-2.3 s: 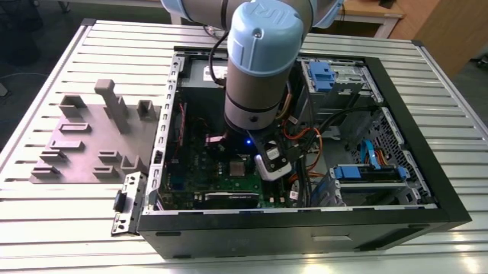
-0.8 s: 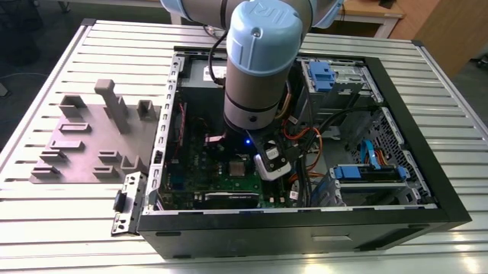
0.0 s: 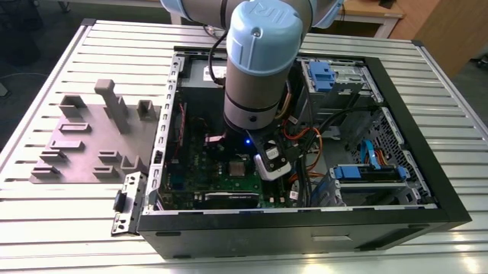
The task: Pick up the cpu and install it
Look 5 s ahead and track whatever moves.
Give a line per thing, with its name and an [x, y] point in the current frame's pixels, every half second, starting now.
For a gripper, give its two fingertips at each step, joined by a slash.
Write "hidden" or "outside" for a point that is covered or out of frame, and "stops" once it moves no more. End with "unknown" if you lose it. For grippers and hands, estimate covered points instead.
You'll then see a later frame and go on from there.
gripper: [253, 170]/[232, 169] [253, 169]/[232, 169] [254, 166]/[232, 166] [253, 166]/[232, 165] [248, 166]/[237, 166] [244, 166]/[241, 166] stops

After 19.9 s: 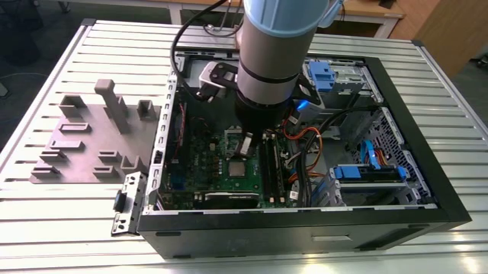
gripper: [252, 152]/[252, 152] [254, 152]/[254, 152] [256, 150]/[256, 150] [258, 148]/[258, 148] [258, 146]/[258, 147] stops

